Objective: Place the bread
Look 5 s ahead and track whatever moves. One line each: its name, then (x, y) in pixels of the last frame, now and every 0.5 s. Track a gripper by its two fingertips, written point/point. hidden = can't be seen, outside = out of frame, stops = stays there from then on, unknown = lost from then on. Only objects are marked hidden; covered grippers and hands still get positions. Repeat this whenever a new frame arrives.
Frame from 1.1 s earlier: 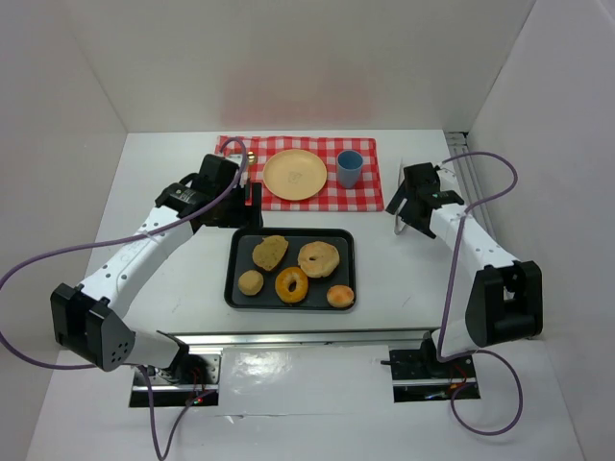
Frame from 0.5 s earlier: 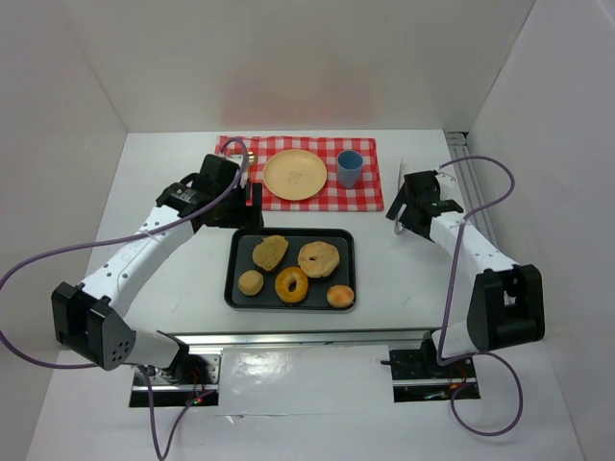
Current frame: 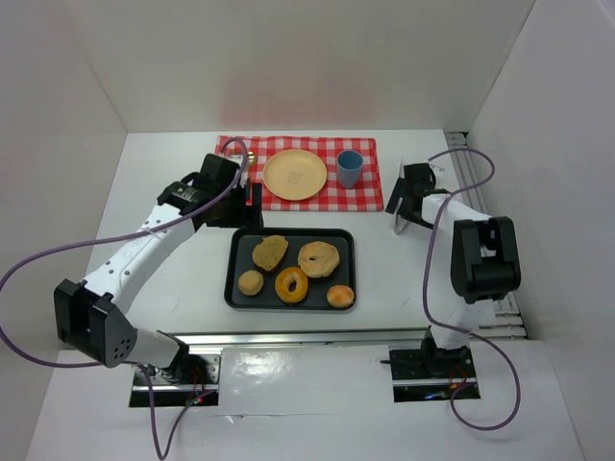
metal tongs: (411, 198) (408, 194) (390, 207) (363, 231) (316, 266) (293, 289) (282, 292) (282, 271) (292, 223) (301, 184) (304, 178)
small round tan bun: (251, 282) (251, 282) (251, 282) (251, 282) (251, 282) (251, 282) (250, 282) (254, 259) (269, 208) (290, 171) (293, 171)
robot's left gripper: (232, 223)/(262, 223) (232, 223)/(262, 224) (233, 217)/(263, 216) (221, 209)/(251, 208) (206, 218)/(237, 211) (194, 217)/(224, 207) (191, 222)/(221, 212) (187, 224)/(217, 213) (180, 222)/(209, 211) (209, 244)/(238, 235) (227, 250)/(254, 241)
robot's right gripper: (396, 212)/(423, 222) (396, 196)/(417, 204) (415, 190)/(419, 192) (372, 224)/(376, 225) (303, 274)/(312, 271) (288, 297)/(302, 291) (279, 298)/(296, 288) (276, 291)/(287, 284) (299, 209)/(311, 206) (300, 191)/(315, 189) (300, 179)/(319, 177)

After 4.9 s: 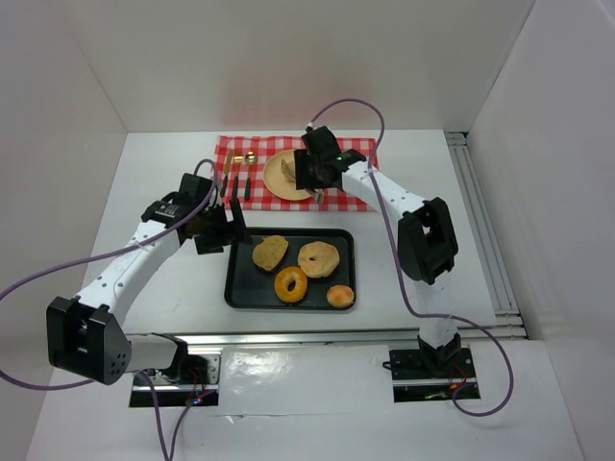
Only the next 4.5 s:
metal tongs: (302, 182) (309, 165) (309, 231) (301, 261) (298, 254) (310, 197) (309, 192) (330, 168) (406, 169) (418, 188)
slice of bread: (270, 253) (270, 253) (270, 253) (270, 253) (264, 246) (277, 180) (282, 175) stops
robot's left gripper: (223, 249)/(251, 241) (228, 250)/(255, 241) (209, 244)/(235, 232) (203, 240)/(230, 228) (199, 241)/(226, 228) (190, 238)/(216, 224) (187, 238)/(213, 224) (189, 239)/(214, 224) (189, 236)/(214, 221) (186, 230)/(212, 215)
robot's right gripper: (299, 185)/(318, 184) (305, 168)/(326, 167) (304, 238)/(325, 234) (297, 274)/(316, 269) (297, 260)/(304, 258) (309, 200)/(315, 200) (304, 201)/(319, 200) (316, 174)/(333, 173) (417, 172)/(436, 178) (406, 189)/(433, 199)

